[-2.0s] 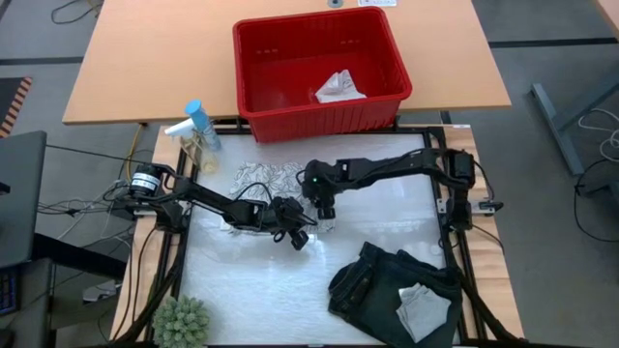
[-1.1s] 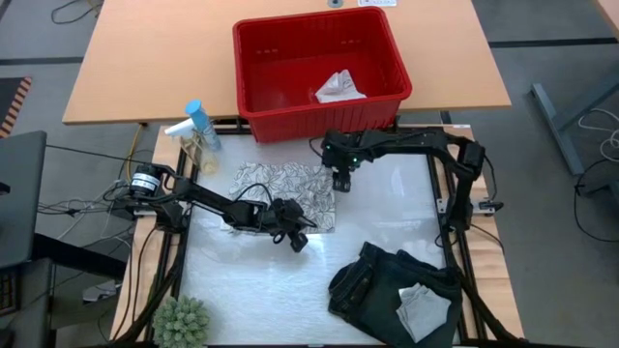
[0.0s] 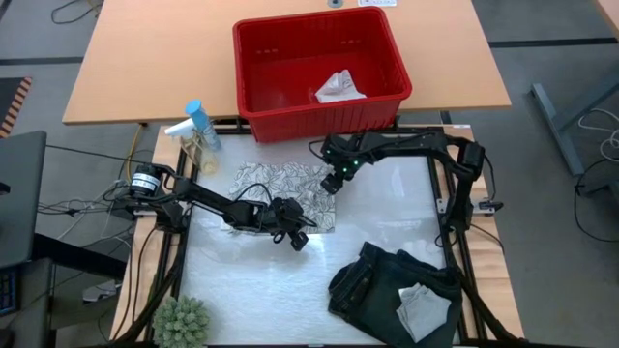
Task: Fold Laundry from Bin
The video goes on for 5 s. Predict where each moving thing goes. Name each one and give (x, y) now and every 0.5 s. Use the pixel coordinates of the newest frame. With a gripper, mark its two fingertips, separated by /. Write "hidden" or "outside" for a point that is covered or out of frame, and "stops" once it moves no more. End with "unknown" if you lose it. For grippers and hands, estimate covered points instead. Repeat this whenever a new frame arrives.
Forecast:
robot's left gripper: (306, 223)/(306, 223) (306, 223)/(306, 223) (306, 224)/(306, 224) (306, 225)/(306, 225) (306, 216)/(306, 216) (295, 192)/(295, 192) stops
robot's right gripper: (329, 186)/(336, 179) (328, 190)/(336, 183) (322, 190)/(328, 185) (315, 177)/(320, 173) (313, 175)/(313, 168) (322, 207)/(321, 198) (317, 199)/(317, 191) (297, 179)/(297, 178) (307, 180)/(307, 171) (314, 195)/(314, 186) (313, 195)/(313, 193)

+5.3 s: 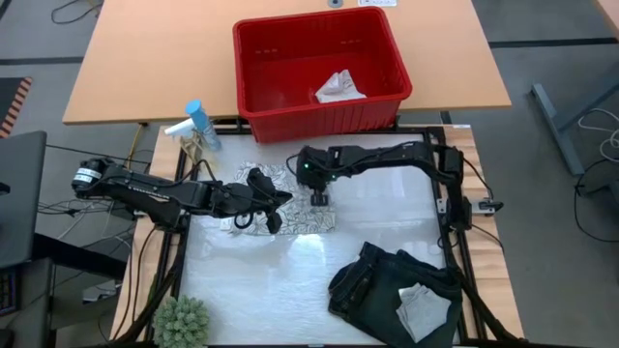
robot's left gripper: (292, 195)/(293, 195) (292, 195)/(292, 196) (285, 186)/(285, 187) (282, 192)/(282, 192) (281, 192)/(281, 192) (278, 191)/(279, 192) (269, 194)/(270, 195) (266, 191)/(266, 192) stops
robot's right gripper: (307, 183)/(307, 183) (298, 167)/(299, 163) (306, 200)/(304, 194) (308, 216)/(301, 204) (299, 199)/(298, 196) (282, 196)/(281, 188) (306, 208)/(304, 200) (306, 198)/(302, 186) (285, 173)/(284, 160) (313, 201)/(311, 195) (300, 191)/(300, 191)

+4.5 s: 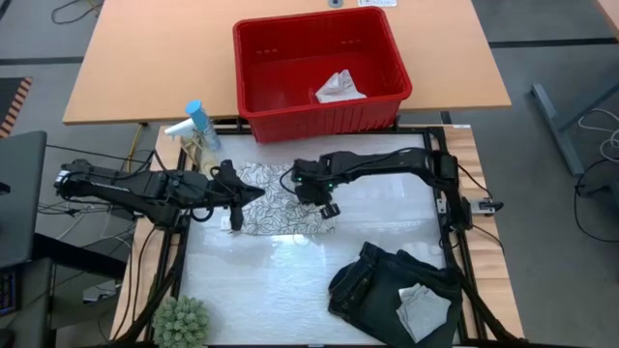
robot's right gripper: (313, 201)/(311, 195) (300, 191)/(300, 191) (285, 165)/(285, 165) (302, 204)/(302, 204) (304, 178)/(304, 178) (295, 161)/(295, 160) (298, 205)/(300, 198) (293, 206)/(298, 196) (292, 205)/(293, 202) (277, 213)/(277, 212) (260, 214)/(261, 210)

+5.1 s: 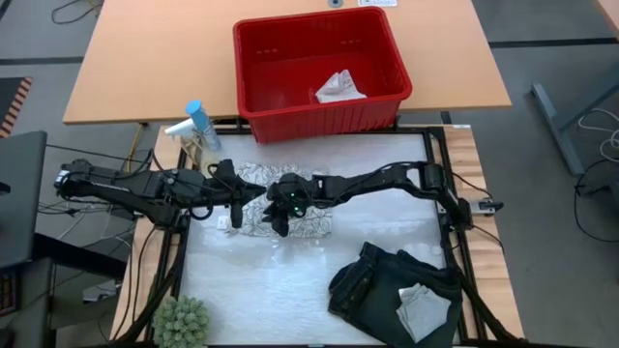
robot's left gripper: (266, 189)/(267, 189) (274, 208)/(274, 209) (276, 203)/(276, 203) (276, 201)/(276, 202) (276, 202)/(276, 202) (271, 210)/(272, 210) (268, 215)/(268, 216) (268, 212)/(268, 213) (268, 210)/(268, 210) (258, 188)/(258, 188) (258, 188)/(258, 188)
robot's right gripper: (261, 218)/(263, 211) (286, 203)/(287, 192) (296, 194)/(296, 194) (292, 200)/(292, 200) (264, 188)/(265, 186) (290, 213)/(290, 213) (314, 241)/(314, 236) (325, 247)/(323, 241) (316, 243)/(314, 237) (303, 234)/(301, 228) (299, 228)/(297, 222)

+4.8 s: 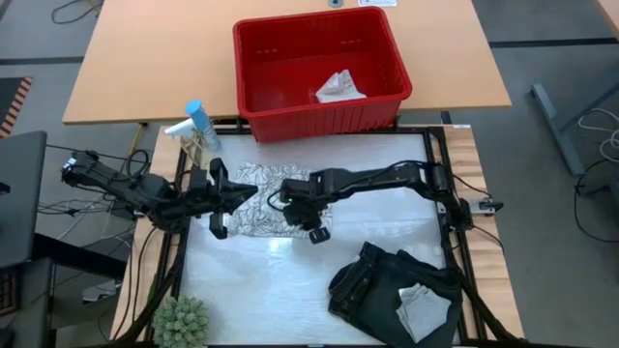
white leaf-patterned cloth: (280, 201) (280, 201) (280, 201) (280, 201) (280, 201) (280, 201) (281, 201) (285, 206) (293, 216) stops
robot's left gripper: (258, 188)/(258, 188) (258, 188)/(258, 189) (259, 195)/(259, 196) (260, 195)/(260, 196) (261, 197)/(261, 197) (261, 197)/(261, 198) (261, 198)/(261, 198) (262, 199)/(262, 199) (266, 203)/(266, 203) (291, 196)/(292, 197) (291, 186)/(296, 193)
robot's right gripper: (300, 229)/(297, 223) (304, 229)/(302, 224) (331, 214)/(328, 208) (328, 225)/(327, 218) (310, 233)/(309, 225) (310, 231)/(309, 224) (312, 229)/(311, 227) (313, 229)/(313, 229) (326, 246)/(325, 241) (342, 242)/(340, 233) (347, 241)/(346, 233)

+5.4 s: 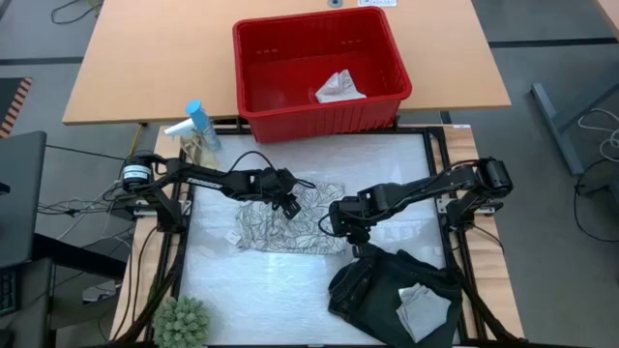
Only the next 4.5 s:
robot's left gripper: (292, 191)/(297, 197) (294, 198)/(294, 198) (286, 190)/(286, 190) (285, 191)/(285, 191) (271, 190)/(274, 192) (273, 186)/(275, 188) (255, 190)/(255, 190) (269, 180)/(269, 180) (281, 219)/(281, 220) (286, 242)/(285, 249)
robot's right gripper: (347, 241)/(346, 233) (340, 231)/(339, 223) (329, 208)/(329, 208) (328, 208)/(328, 208) (332, 212)/(332, 212) stops

